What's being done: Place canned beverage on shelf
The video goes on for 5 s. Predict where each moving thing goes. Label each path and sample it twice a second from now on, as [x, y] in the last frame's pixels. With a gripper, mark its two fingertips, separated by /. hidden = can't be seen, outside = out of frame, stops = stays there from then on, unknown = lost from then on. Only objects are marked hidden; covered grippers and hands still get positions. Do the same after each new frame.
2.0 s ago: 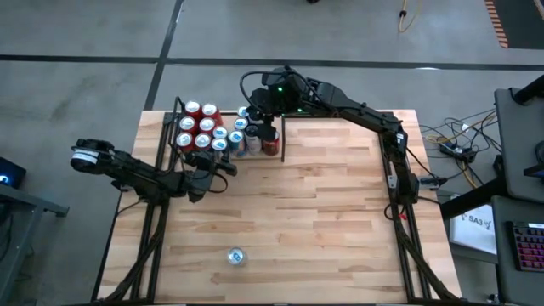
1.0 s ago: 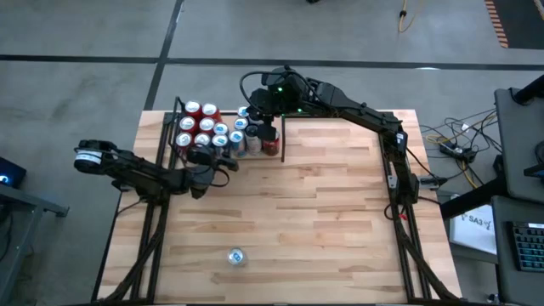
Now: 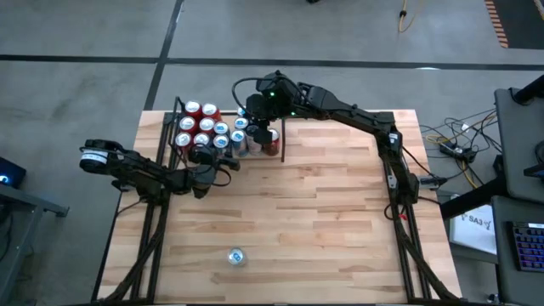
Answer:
robot's left gripper: [218, 137]/[231, 141] [218, 137]/[231, 140] [216, 134]/[230, 138] [215, 132]/[228, 136] [227, 144]/[238, 155] [223, 165]/[223, 165] [221, 152]/[221, 152] [223, 150]/[223, 150] [222, 148]/[222, 148] [224, 151]/[224, 151] [226, 157]/[226, 157]
robot's right gripper: [244, 117]/[244, 117] [243, 118]/[243, 118] [243, 118]/[243, 118] [244, 117]/[244, 117] [259, 112]/[259, 112] [282, 118]/[282, 118] [281, 118]/[281, 118] [282, 114]/[282, 114] [281, 113]/[281, 113] [269, 122]/[269, 122] [270, 127]/[270, 127]

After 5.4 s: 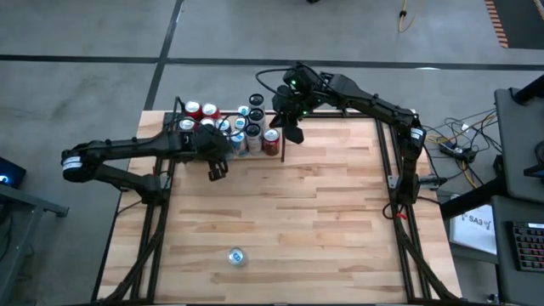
slim blue and silver can: [225, 133] [226, 132] [226, 129] [226, 128] hidden hidden [227, 126] [227, 125] [229, 122] stops
robot's left gripper: [224, 153]/[224, 153] [224, 148]/[224, 148] [226, 144]/[226, 144] [228, 129]/[228, 129] [225, 121]/[225, 121] [228, 120]/[228, 120] [226, 117]/[226, 117] [223, 117]/[223, 117] [227, 115]/[227, 115] stops

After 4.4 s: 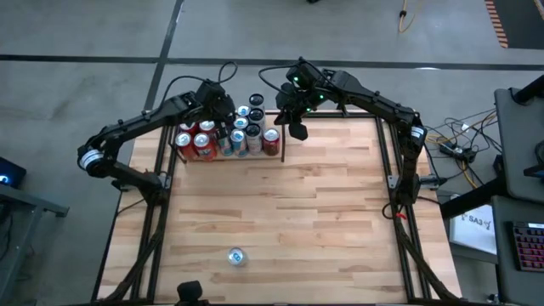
robot's left gripper: [229, 113]/[229, 113] [229, 112]/[229, 112] [225, 128]/[225, 128] [222, 138]/[222, 138] [225, 135]/[225, 135] [228, 132]/[228, 132] stops

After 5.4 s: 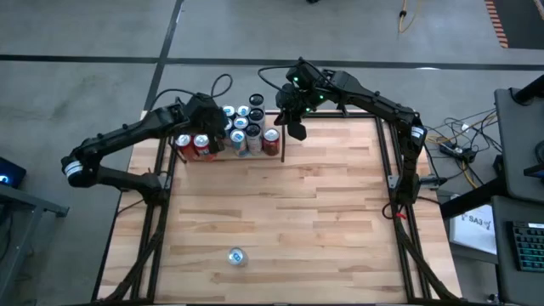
slim blue and silver can: [237, 257] [237, 257] [237, 257] [237, 257] [237, 257] [237, 257] [237, 257] [238, 256] [237, 253] [234, 247] [234, 213]
robot's left gripper: [226, 126]/[226, 126] [232, 157]/[232, 157] [228, 204]/[228, 204] [224, 244]/[224, 244] [219, 267]/[219, 267] [226, 273]/[226, 274] [232, 248]/[240, 270] [231, 242]/[240, 267] [233, 241]/[242, 264] [233, 238]/[237, 252] [235, 205]/[236, 220]
robot's right gripper: [275, 125]/[275, 125] [268, 152]/[268, 152] [270, 205]/[270, 205] [262, 237]/[262, 237] [254, 243]/[254, 243] [254, 244]/[254, 244] [254, 244]/[254, 244] [254, 244]/[254, 244] [254, 244]/[254, 244] [258, 241]/[258, 241] [270, 225]/[270, 225]

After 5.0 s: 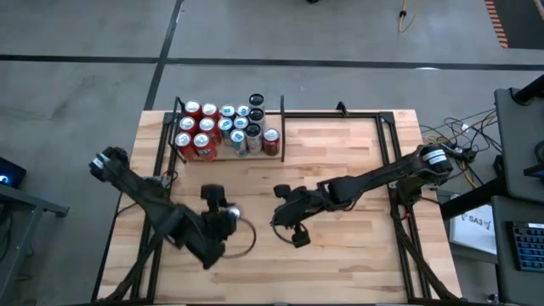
slim blue and silver can: [234, 213] [226, 176] [224, 157] [225, 153] [224, 150] stops
robot's left gripper: [235, 205]/[236, 220] [225, 157]/[227, 171] [220, 142]/[226, 154] [223, 145]/[229, 156] [220, 140]/[227, 151] [220, 139]/[227, 149] stops
robot's right gripper: [270, 225]/[270, 225] [272, 207]/[272, 207] [270, 190]/[270, 190] stops

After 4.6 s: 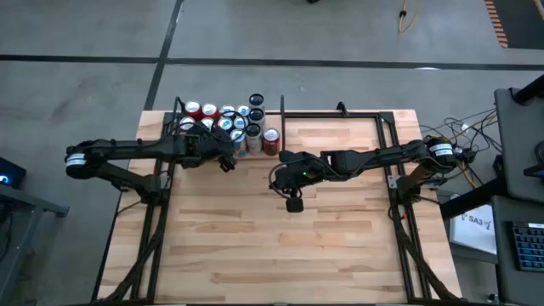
robot's left gripper: [220, 135]/[230, 146] [218, 135]/[229, 146] [219, 134]/[229, 146] [219, 134]/[230, 145] [219, 133]/[231, 145] [218, 131]/[230, 143] [215, 128]/[226, 142] [220, 161]/[220, 163] [221, 151]/[221, 151] [224, 147]/[224, 147] [226, 130]/[226, 130]

